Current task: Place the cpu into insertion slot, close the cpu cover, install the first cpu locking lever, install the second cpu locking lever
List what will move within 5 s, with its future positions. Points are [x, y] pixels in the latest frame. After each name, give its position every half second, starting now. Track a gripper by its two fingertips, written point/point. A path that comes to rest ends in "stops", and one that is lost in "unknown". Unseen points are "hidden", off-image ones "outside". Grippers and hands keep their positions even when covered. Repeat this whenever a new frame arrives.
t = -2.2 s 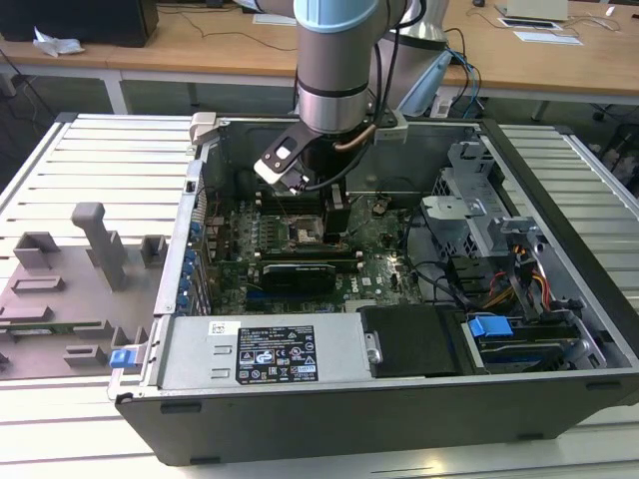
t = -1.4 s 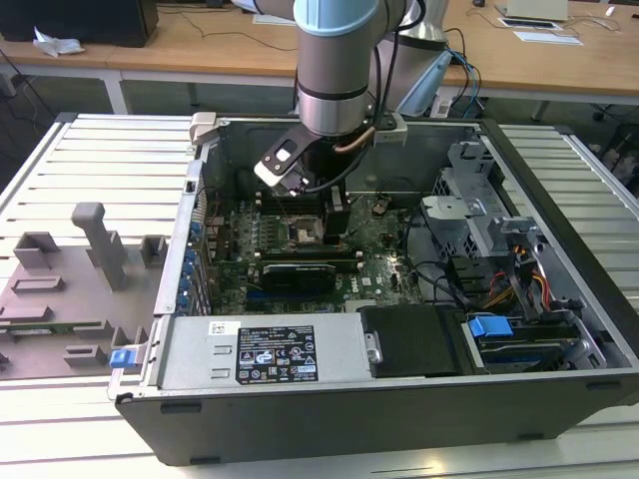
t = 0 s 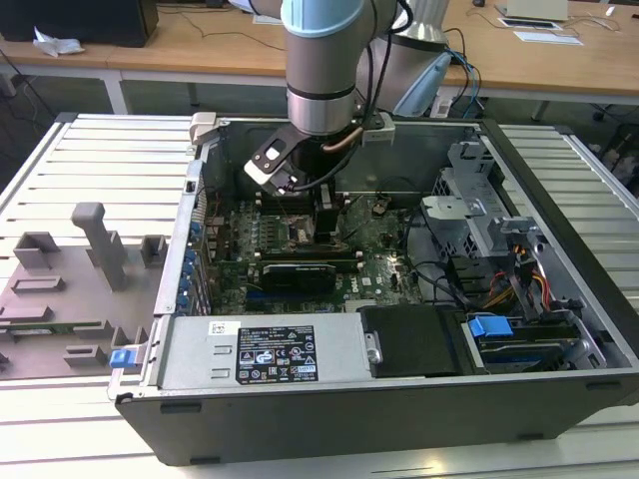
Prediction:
gripper: [320, 241]/[316, 220] [317, 241]/[314, 221] [316, 241]/[314, 220] [314, 241]/[312, 221] [314, 243]/[311, 223] [313, 243]/[311, 223] [313, 244]/[311, 224] [313, 244]/[311, 224] [314, 245]/[311, 222] [314, 238]/[312, 215] [315, 223]/[313, 210]

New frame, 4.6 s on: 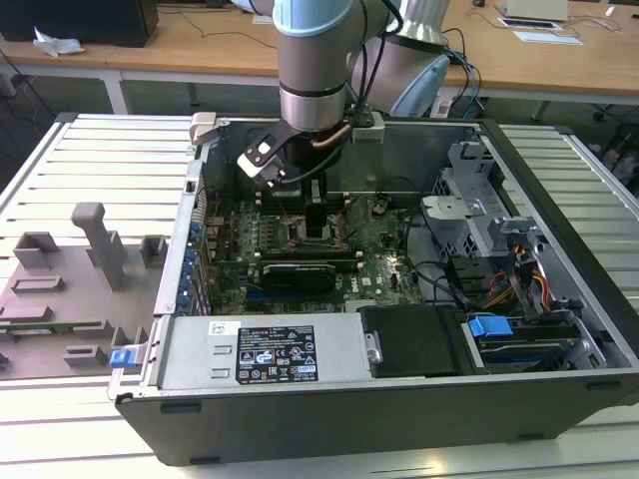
gripper: [314, 236]/[312, 214] [315, 219]/[314, 209] [315, 205]/[315, 205] [316, 195]/[316, 195] [317, 183]/[317, 183] [318, 174]/[318, 174] [318, 174]/[318, 174] [318, 174]/[318, 174] [328, 174]/[328, 174] [341, 174]/[341, 174] [360, 175]/[360, 174]

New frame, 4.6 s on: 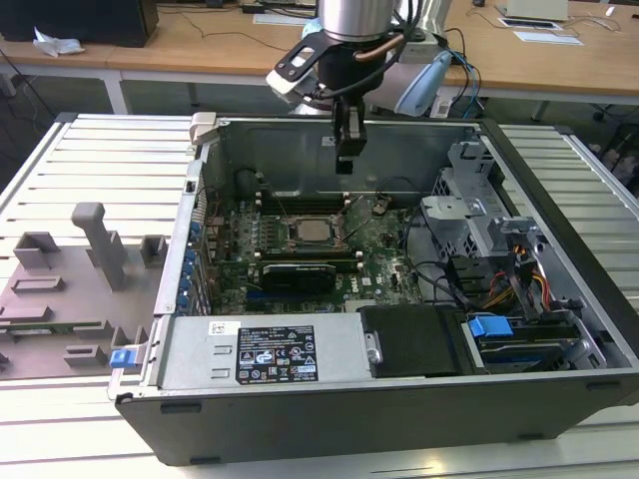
metal CPU cover frame: [352, 219] [352, 219] [352, 219] [352, 219] [352, 219] [352, 219] [352, 219] [350, 218] [343, 216] stops
gripper: [345, 174]/[345, 174] [364, 175]/[364, 174] [384, 179]/[383, 178] [386, 186]/[386, 186] [384, 194]/[384, 194] [382, 200]/[382, 200] [378, 208]/[378, 208] [367, 211]/[367, 211] [360, 211]/[360, 211] [358, 212]/[358, 211] [354, 212]/[354, 212]

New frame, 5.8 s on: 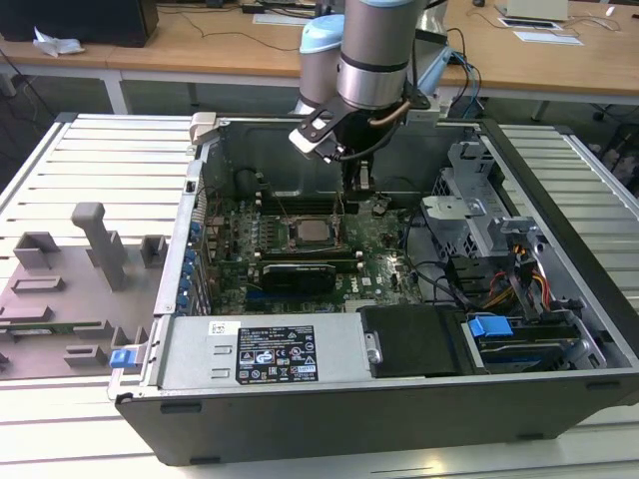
metal CPU cover frame: [336, 215] [315, 231] stops
gripper: [348, 213]/[348, 213] [336, 217]/[336, 217] [311, 225]/[311, 224] [298, 229]/[298, 229] [293, 230]/[293, 230] [291, 231]/[291, 231] [300, 231]/[300, 231] [311, 232]/[311, 232] [312, 223]/[312, 223] [313, 218]/[313, 217] [313, 211]/[313, 211]

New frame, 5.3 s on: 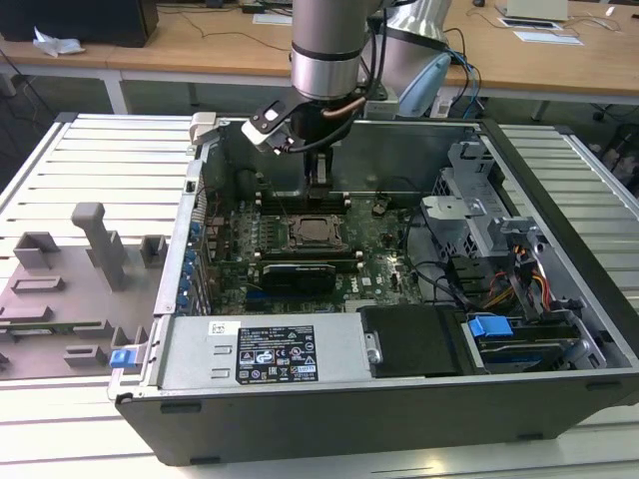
gripper: [314, 208]/[314, 208] [314, 204]/[314, 204] [314, 202]/[314, 202] [314, 201]/[314, 201] [314, 200]/[314, 200] [315, 199]/[315, 198] [315, 197]/[315, 197] [315, 195]/[315, 195] stops

